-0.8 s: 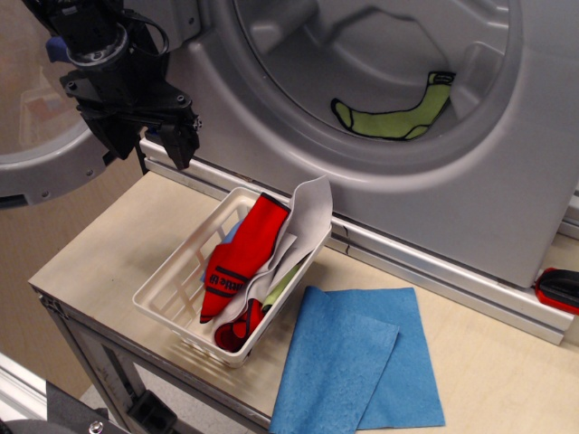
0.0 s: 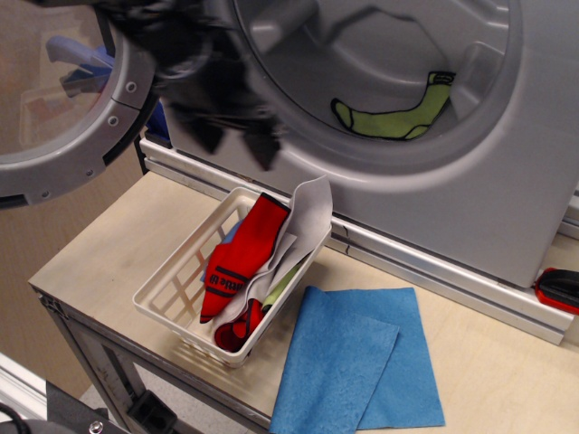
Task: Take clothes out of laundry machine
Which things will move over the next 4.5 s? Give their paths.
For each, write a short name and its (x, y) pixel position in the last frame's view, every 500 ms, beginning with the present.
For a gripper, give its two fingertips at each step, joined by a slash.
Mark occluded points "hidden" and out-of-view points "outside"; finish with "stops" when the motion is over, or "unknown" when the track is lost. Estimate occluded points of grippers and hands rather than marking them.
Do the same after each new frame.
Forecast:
green sock with black trim: (401, 117) (401, 117) (399, 111) (395, 101) (391, 110) (378, 130) (351, 126) (281, 133) (230, 203) (201, 250)
black robot gripper: (211, 152)/(267, 169) (289, 125)/(340, 147) (350, 110)/(388, 130) (376, 114)/(394, 124) (365, 124)/(379, 131) (350, 148)/(361, 151) (313, 147)/(322, 150) (229, 150)/(238, 154) (186, 202)/(195, 208) (166, 217)/(185, 230)

